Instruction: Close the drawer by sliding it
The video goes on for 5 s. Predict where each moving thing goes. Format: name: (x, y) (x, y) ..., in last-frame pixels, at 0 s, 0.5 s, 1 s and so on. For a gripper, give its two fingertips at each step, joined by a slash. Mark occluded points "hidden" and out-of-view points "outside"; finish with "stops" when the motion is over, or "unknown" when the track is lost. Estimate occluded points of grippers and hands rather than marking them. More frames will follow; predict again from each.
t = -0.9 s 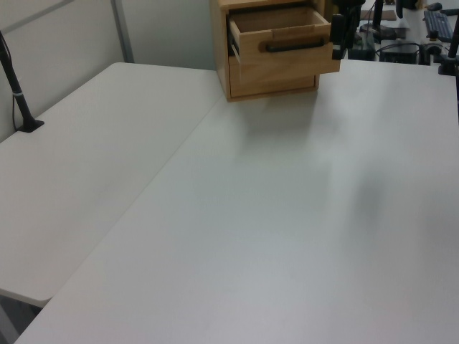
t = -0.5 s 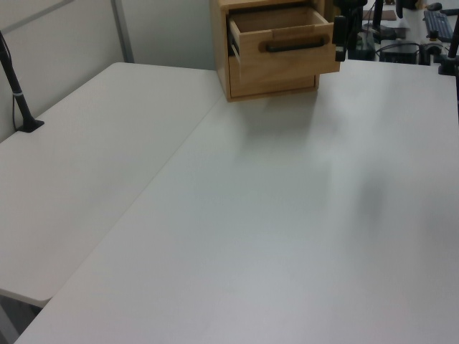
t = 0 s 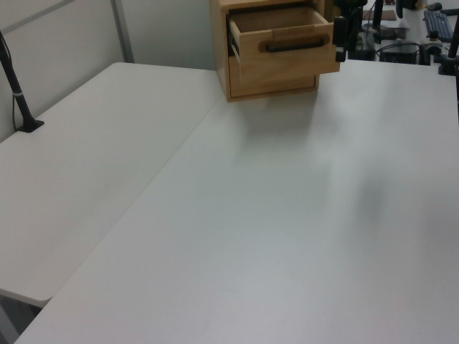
wooden drawer with black handle: (284, 44) (284, 44) (284, 44) (283, 43) (281, 39) (278, 35) (275, 32) stops
gripper: (352, 51)/(341, 62) (348, 56)/(337, 60) (328, 69)/(323, 70) (306, 64)/(301, 65) (299, 53)/(294, 53) (294, 48)/(289, 47) (292, 42)/(288, 41) (296, 34)/(291, 33) (296, 34)/(288, 33) (293, 62)/(276, 65) (323, 58)/(307, 71)

